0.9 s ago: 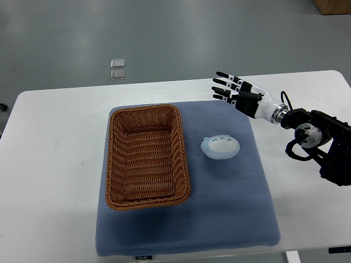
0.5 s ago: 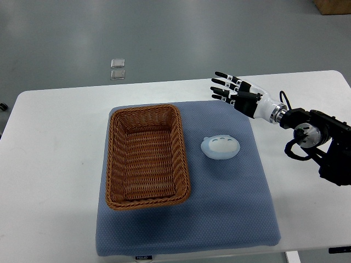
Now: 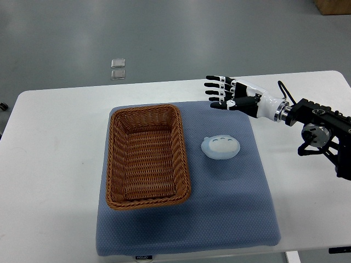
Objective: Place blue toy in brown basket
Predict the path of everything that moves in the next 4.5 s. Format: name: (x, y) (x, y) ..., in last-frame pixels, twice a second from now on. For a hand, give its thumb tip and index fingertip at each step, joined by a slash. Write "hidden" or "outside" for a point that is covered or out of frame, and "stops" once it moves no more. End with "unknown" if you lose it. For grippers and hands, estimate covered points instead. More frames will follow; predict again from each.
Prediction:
light blue plush toy: (220, 147) (220, 147) (220, 147) (221, 148) (209, 149) (177, 149) (145, 149) (128, 154) (131, 166) (133, 169)
white and black robot hand: (211, 105)/(209, 99) (223, 144)/(202, 111) (222, 157)/(199, 124) (221, 162)/(201, 136) (207, 157)/(193, 141) (175, 155)/(162, 140) (142, 154)/(130, 139) (128, 154)/(114, 134) (141, 155)/(121, 125) (166, 130)/(155, 98)

